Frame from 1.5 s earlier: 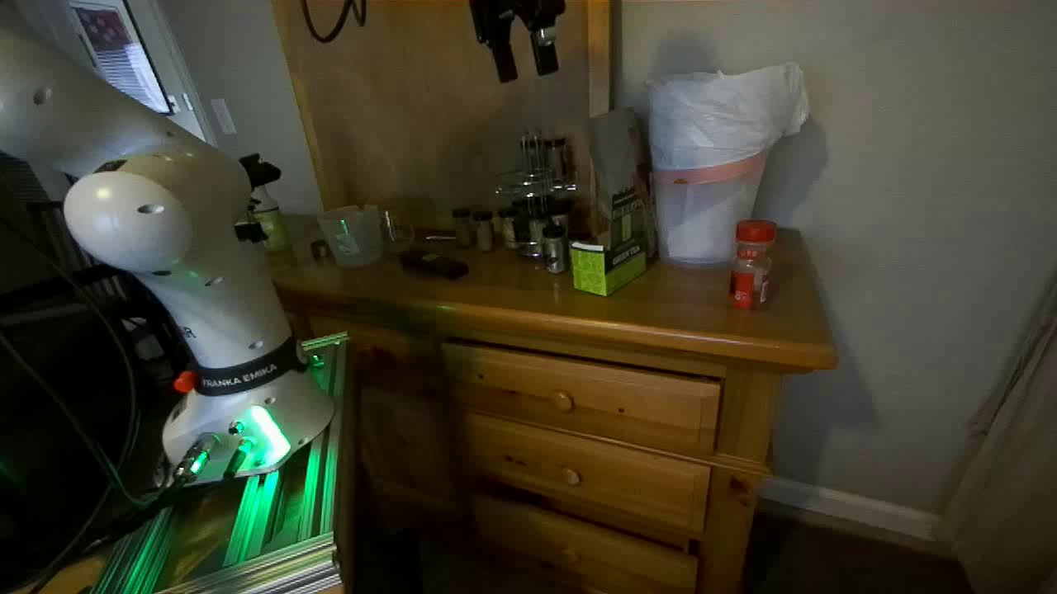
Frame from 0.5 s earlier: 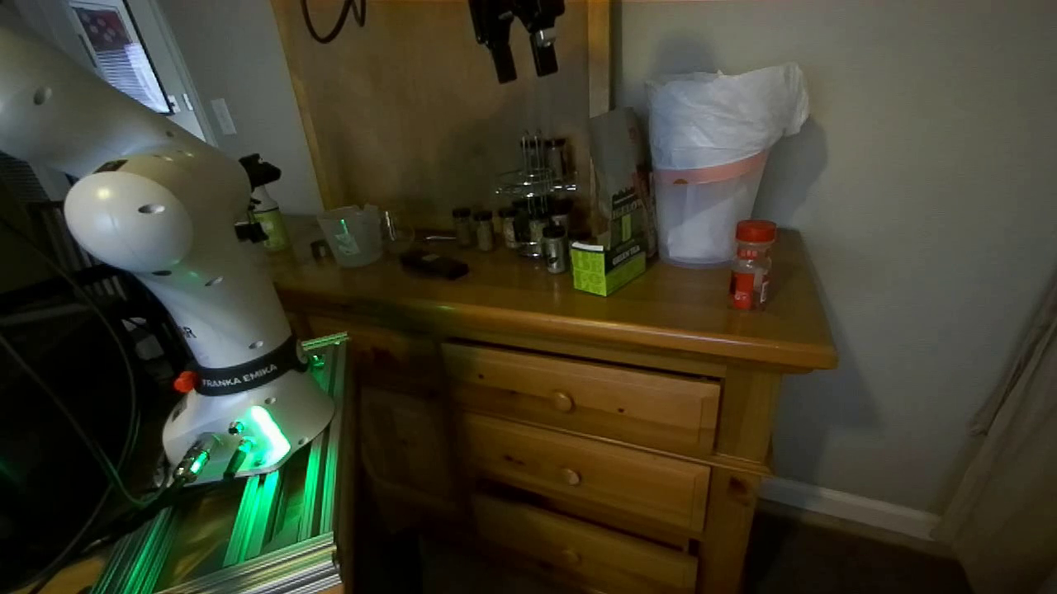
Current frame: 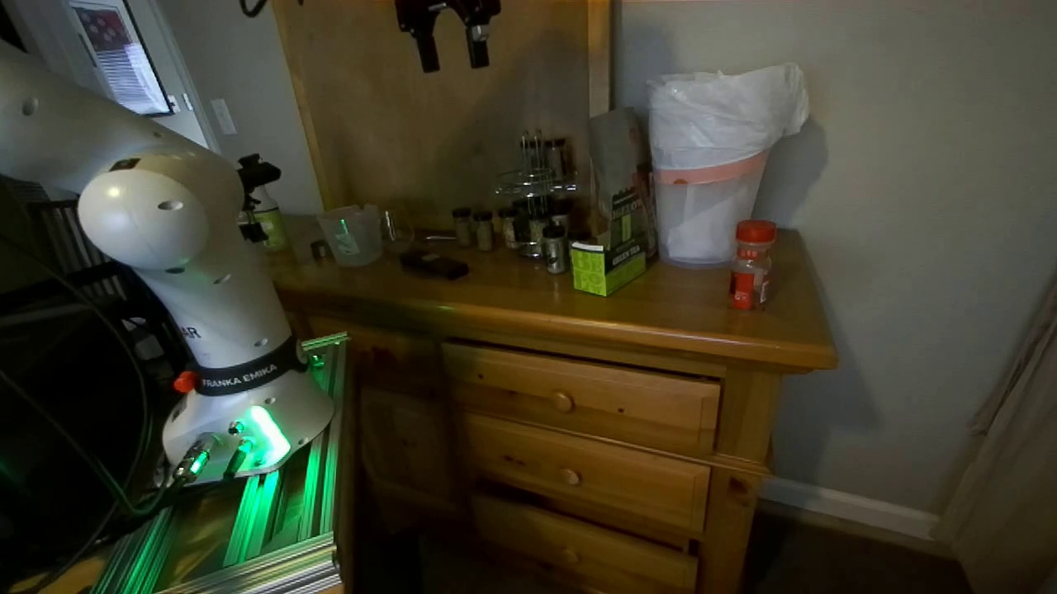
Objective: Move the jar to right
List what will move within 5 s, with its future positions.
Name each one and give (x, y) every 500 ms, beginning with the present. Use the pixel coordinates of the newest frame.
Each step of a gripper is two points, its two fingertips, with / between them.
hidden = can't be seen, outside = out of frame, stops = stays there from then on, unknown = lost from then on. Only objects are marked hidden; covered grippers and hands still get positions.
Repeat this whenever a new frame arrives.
gripper: (480, 66)/(435, 72) (401, 67)/(351, 74) (400, 68)/(350, 75) (367, 79)/(323, 83) (310, 93)/(261, 84) (293, 97)/(240, 83) (310, 105)/(259, 90) (324, 122)/(278, 115) (328, 142)/(287, 135) (345, 142)/(306, 140) (374, 156)/(337, 165)

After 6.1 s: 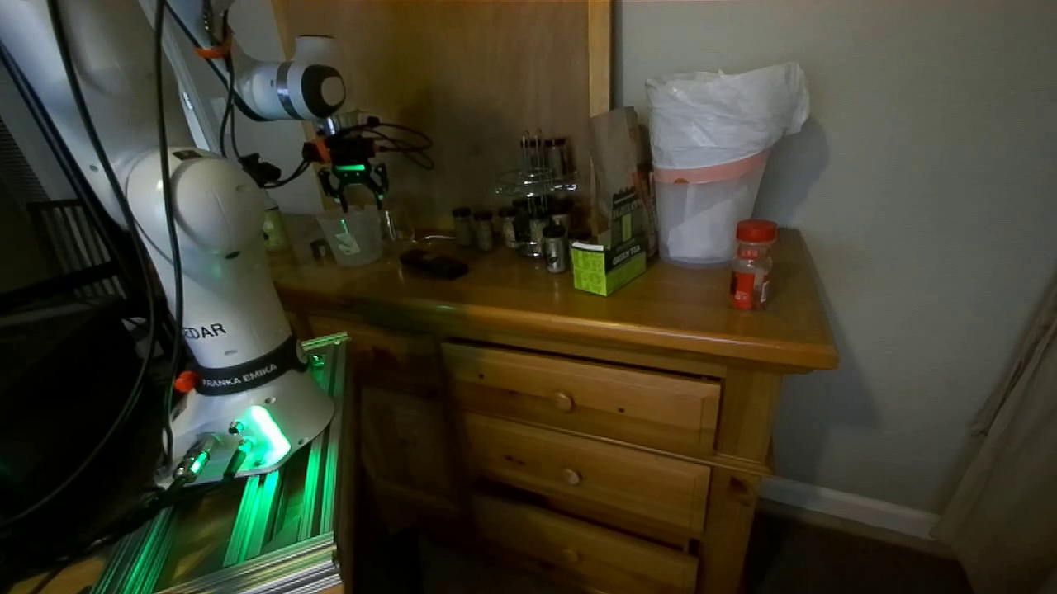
translucent plastic measuring jug: (353, 234) (348, 234) (344, 233) (352, 224) (360, 216) (363, 211) (366, 207) (380, 202) (402, 197) (416, 192) (427, 189)
gripper: (379, 209)/(348, 212) (375, 213)/(360, 214) (367, 213)/(365, 213) (347, 209)/(345, 209) (383, 203)/(382, 202) (418, 205)/(417, 204) (384, 193)/(383, 193) (407, 192)/(406, 191) (416, 182)/(415, 181) (427, 177)/(426, 176) (438, 164)/(437, 163)

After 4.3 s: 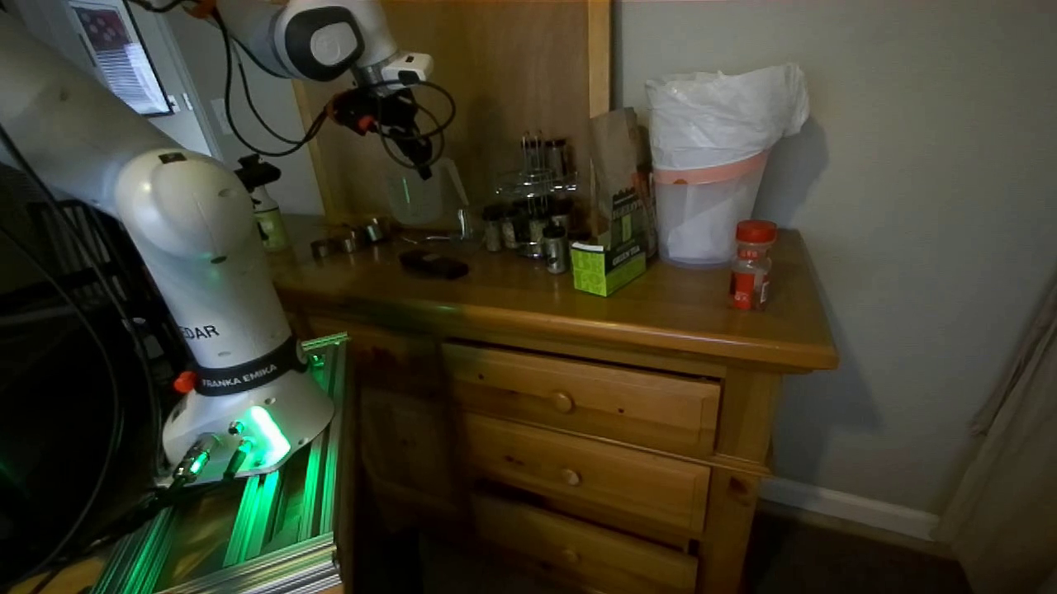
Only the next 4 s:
translucent plastic measuring jug: (415, 193) (418, 190) (439, 187) (462, 186) (467, 219) (473, 241) (489, 239) (497, 241) (501, 246)
gripper: (427, 177)/(426, 176) (428, 174)/(428, 174) (450, 160)/(449, 159) (474, 166)/(473, 165) (477, 192)/(477, 192) (477, 226)/(477, 226) (492, 228)/(492, 228) (506, 224)/(506, 224) (509, 226)/(508, 226)

